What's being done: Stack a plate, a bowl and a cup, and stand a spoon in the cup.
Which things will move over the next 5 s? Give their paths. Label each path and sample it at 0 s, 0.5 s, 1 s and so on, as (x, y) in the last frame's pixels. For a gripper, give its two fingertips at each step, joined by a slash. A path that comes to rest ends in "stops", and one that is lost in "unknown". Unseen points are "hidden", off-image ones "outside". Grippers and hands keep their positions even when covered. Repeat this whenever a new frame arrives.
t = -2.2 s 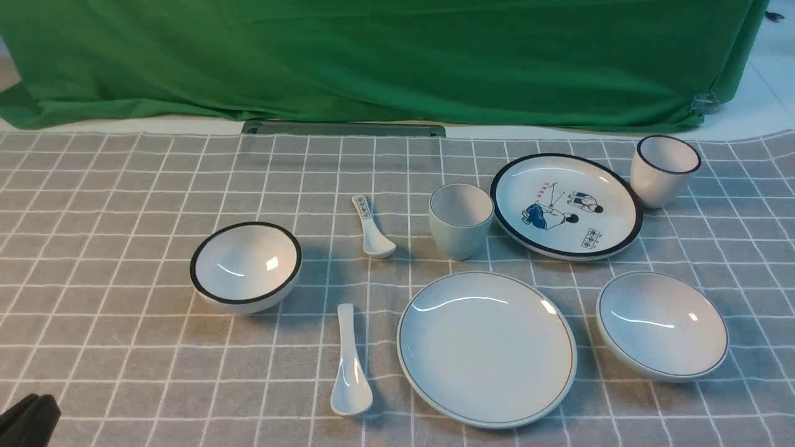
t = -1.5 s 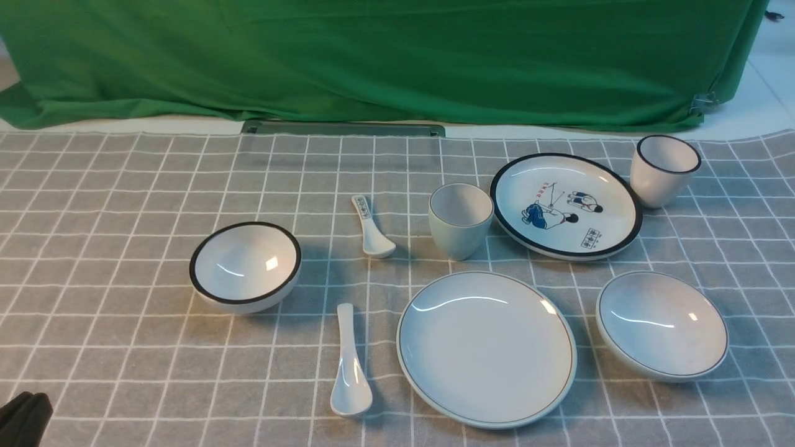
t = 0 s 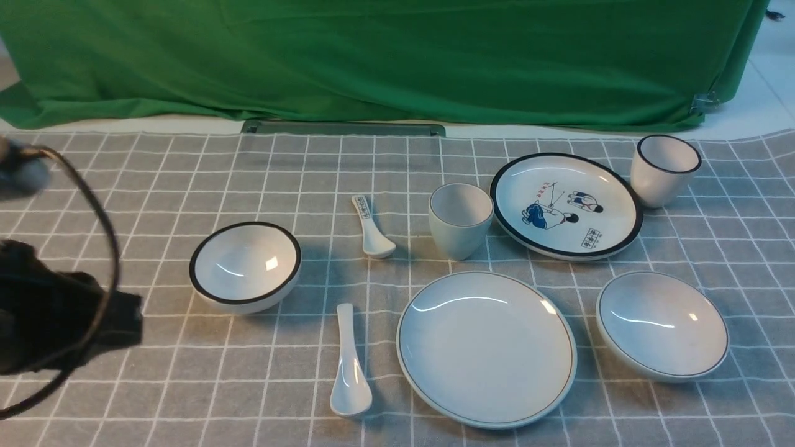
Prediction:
white bowl with thin rim: (662, 325) (662, 325) (658, 323) (560, 328) (488, 332) stops
plain white cup: (461, 221) (461, 221) (461, 221) (461, 221) (461, 221) (461, 221) (467, 233) (482, 263) (496, 293) (496, 310) (497, 315)
robot's left gripper: (114, 313)/(116, 313) (262, 386)/(262, 386) (261, 389)/(261, 389) (263, 386)/(263, 386) (264, 383)/(264, 383) (263, 388)/(263, 388) (263, 389)/(263, 389) (269, 368)/(269, 368) (268, 370)/(268, 370) (269, 370)/(269, 370) (340, 332)/(341, 332)
robot's right gripper: outside (728, 281)/(777, 278) (695, 314)/(729, 313) (599, 234)/(606, 233) (523, 300)/(534, 297) (479, 159)/(521, 152) (459, 192)/(489, 188) (516, 81)/(524, 80) (521, 255)/(528, 252) (494, 279)/(527, 265) (677, 164)/(681, 162)

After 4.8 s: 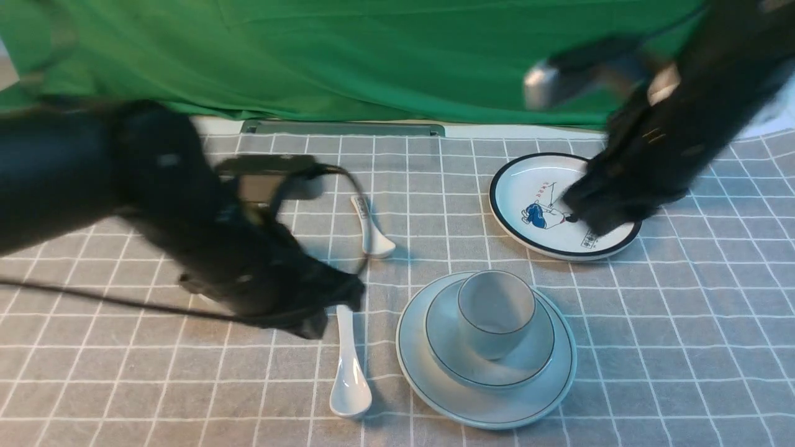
plain white spoon: (350, 364) (350, 364) (350, 364) (422, 291) (494, 218) (506, 247) (500, 273) (497, 281) stops
robot's left gripper: (315, 330)/(315, 330) (341, 330)/(361, 333) (332, 327)/(370, 328) (401, 205)/(414, 207) (503, 147)/(517, 150) (521, 195)/(534, 200) (489, 231)/(523, 245) (344, 238)/(344, 238) (219, 362)/(220, 363) (210, 358)/(211, 359) (57, 347)/(58, 348)
robot's right gripper: (564, 213)/(585, 201) outside outside outside outside outside outside outside outside outside outside

